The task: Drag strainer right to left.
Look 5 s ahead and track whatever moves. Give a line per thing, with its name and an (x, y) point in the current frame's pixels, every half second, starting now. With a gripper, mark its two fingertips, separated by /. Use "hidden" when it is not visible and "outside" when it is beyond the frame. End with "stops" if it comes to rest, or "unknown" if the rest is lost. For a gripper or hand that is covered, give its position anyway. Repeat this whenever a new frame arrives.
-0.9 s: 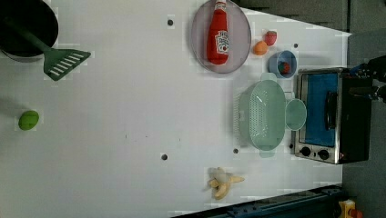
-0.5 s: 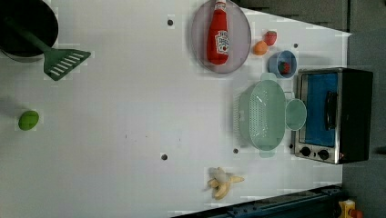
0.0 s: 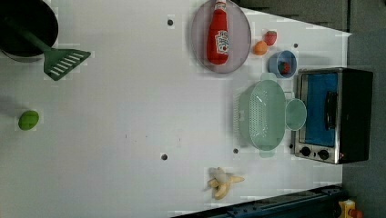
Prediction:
green strainer: (263, 116) (263, 116) (263, 116) (260, 116) (252, 119) (239, 121) (215, 124) (202, 123) (185, 121) (172, 124) (156, 126)
black robot gripper: outside (284, 107)/(294, 133) (257, 108)/(264, 133) (247, 107)/(250, 133) (233, 110)/(236, 137) (220, 109)/(222, 136) (193, 111)/(197, 138) (179, 110)/(183, 139) (163, 105)/(165, 136) (149, 108)/(151, 140) (131, 109)/(133, 142)

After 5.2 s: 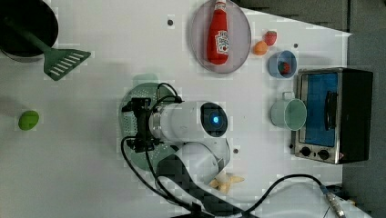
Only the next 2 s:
black robot gripper: (122, 110)/(125, 143) (129, 122)/(138, 153) (205, 83)/(223, 112) (309, 57)/(326, 90) outside

